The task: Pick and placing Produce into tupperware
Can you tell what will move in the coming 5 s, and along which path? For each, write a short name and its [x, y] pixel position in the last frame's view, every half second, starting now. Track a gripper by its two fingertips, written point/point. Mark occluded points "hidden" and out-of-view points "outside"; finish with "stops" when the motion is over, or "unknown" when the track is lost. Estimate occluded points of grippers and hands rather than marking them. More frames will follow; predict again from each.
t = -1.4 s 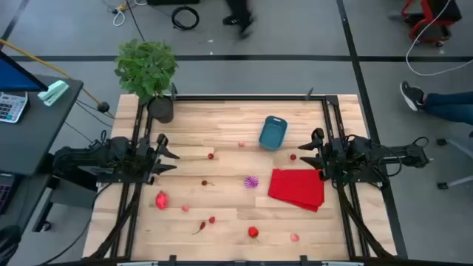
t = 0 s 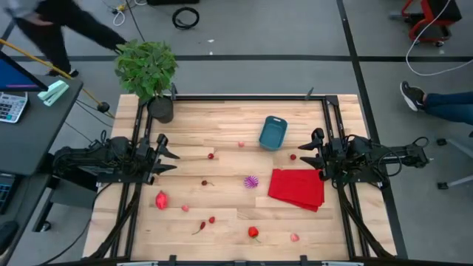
robot's left gripper: [180, 159]/[177, 167] [176, 157]/[178, 163] [178, 160]/[174, 168] [161, 148]/[154, 155] [163, 140]/[157, 146] [147, 129]/[139, 135] [145, 124]/[139, 133] [150, 124]/[143, 132] [160, 127]/[154, 134] [186, 126]/[185, 133] [202, 127]/[203, 133]
robot's right gripper: [300, 158]/[298, 148] [300, 158]/[298, 148] [300, 158]/[298, 148] [312, 150]/[307, 142] [286, 151]/[283, 141] [247, 155]/[246, 145] [257, 177]/[259, 168] [255, 166]/[259, 158] [253, 166]/[258, 159] [245, 165]/[249, 157] [264, 174]/[269, 165]

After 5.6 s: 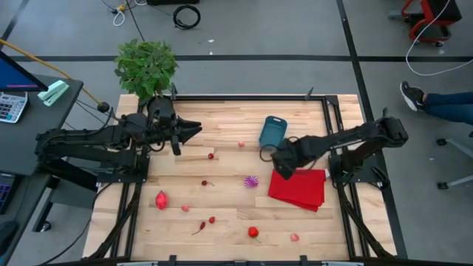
robot's left gripper: [202, 124]/[203, 128] [202, 124]/[203, 128] [202, 124]/[203, 128] [202, 124]/[203, 128] [202, 124]/[203, 128] [202, 125]/[203, 127] [202, 125]/[203, 127] [202, 131]/[202, 133] [201, 131]/[202, 133] [203, 131]/[203, 132] [191, 162]/[194, 165]
robot's right gripper: [289, 161]/[295, 155] [290, 157]/[296, 152] [287, 155]/[290, 152] [288, 150]/[288, 150] [269, 115]/[269, 115] [274, 119]/[274, 119] [270, 123]/[274, 121] [259, 152]/[262, 149] [286, 218]/[287, 214] [287, 226]/[287, 220] [277, 214]/[278, 206]

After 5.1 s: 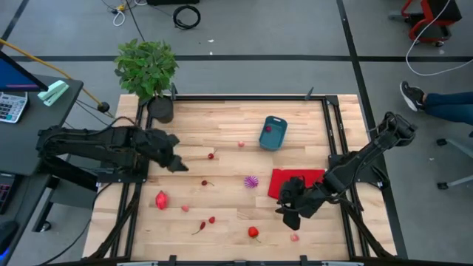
pink-red dragon fruit: [161, 200] [161, 200] [161, 200] [166, 200] [173, 199] [180, 198] [206, 178] [236, 153] [267, 128] [272, 128] [271, 134]
robot's left gripper: [184, 170]/[187, 172] [153, 196]/[160, 198] [150, 199]/[160, 203] [153, 201]/[166, 204] [158, 204]/[171, 206] [163, 201]/[174, 204] [193, 191]/[201, 196] [233, 141]/[239, 147] [270, 123]/[275, 130] [272, 138]/[276, 145] [269, 134]/[274, 142]
robot's right gripper: [276, 212]/[277, 204] [274, 209]/[276, 201] [273, 208]/[275, 200] [273, 208]/[275, 200] [273, 208]/[275, 200] [273, 208]/[275, 200] [271, 204]/[274, 196] [270, 200]/[274, 194] [271, 199]/[276, 195] [278, 211]/[283, 208] [278, 210]/[283, 207]

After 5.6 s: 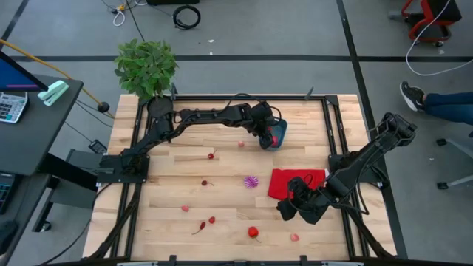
robot's left gripper: [268, 132]/[273, 141] [264, 132]/[268, 141] [235, 156]/[236, 166] [231, 143]/[232, 150] [218, 121]/[219, 126] [210, 111]/[212, 115] stops
robot's right gripper: [277, 208]/[282, 206] [277, 209]/[282, 205] [275, 196]/[279, 190] [253, 188]/[259, 180] [245, 187]/[251, 177] [249, 190]/[256, 181] [259, 199]/[265, 189] [259, 197]/[265, 190] [254, 164]/[260, 158] [277, 126]/[284, 120] [272, 133]/[279, 128]

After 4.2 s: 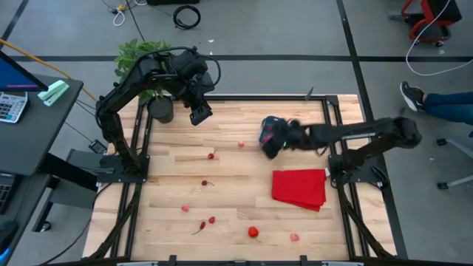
robot's left gripper: [210, 110]/[212, 115] [211, 110]/[212, 114] [211, 110]/[212, 114] [211, 110]/[212, 114] [203, 103]/[204, 106] [188, 91]/[189, 94] stops
robot's right gripper: [267, 139]/[275, 133] [274, 125]/[282, 120] [271, 134]/[277, 128] [269, 131]/[277, 124] [253, 139]/[257, 131] [234, 146]/[239, 137] [234, 137]/[237, 128] [238, 146]/[242, 137] [238, 148]/[242, 140] [239, 148]/[243, 141] [238, 140]/[240, 137]

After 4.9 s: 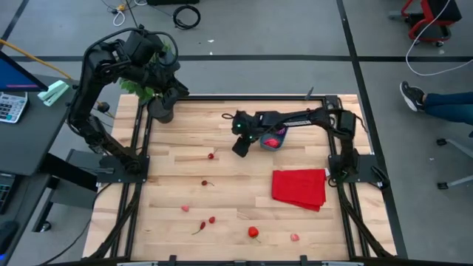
robot's right gripper: [239, 143]/[241, 140] [236, 144]/[239, 139] [237, 144]/[242, 136] [237, 147]/[242, 140] [238, 146]/[243, 140] [239, 143]/[241, 140] [258, 143]/[260, 140] [266, 133]/[268, 130] [269, 136]/[272, 133] [267, 138]/[270, 135] [270, 143]/[275, 136]

